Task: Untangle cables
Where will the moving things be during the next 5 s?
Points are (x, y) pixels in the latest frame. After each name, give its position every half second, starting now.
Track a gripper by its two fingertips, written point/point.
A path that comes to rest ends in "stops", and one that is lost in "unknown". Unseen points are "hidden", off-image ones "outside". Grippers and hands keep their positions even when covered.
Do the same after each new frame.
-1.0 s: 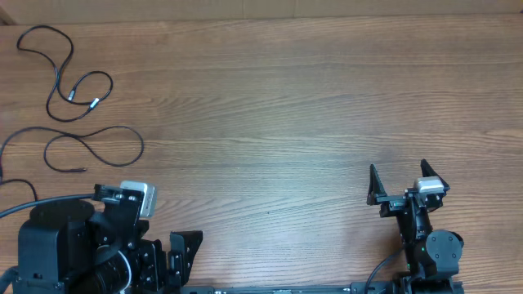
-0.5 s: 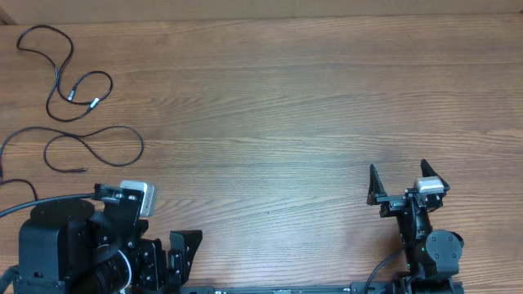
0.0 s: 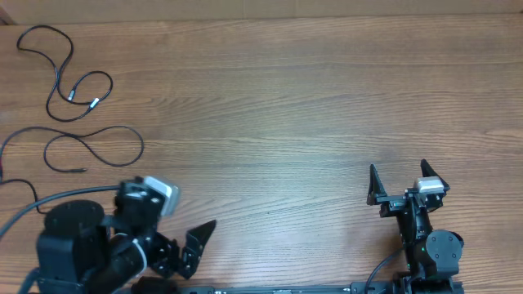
robot's left gripper: (167, 199)/(213, 223) (194, 202)/(230, 243) (202, 184)/(237, 222) (192, 173)/(232, 202) (175, 166)/(217, 181) (166, 171)/(208, 179) (153, 171)/(197, 176) (143, 173)/(186, 174) stops

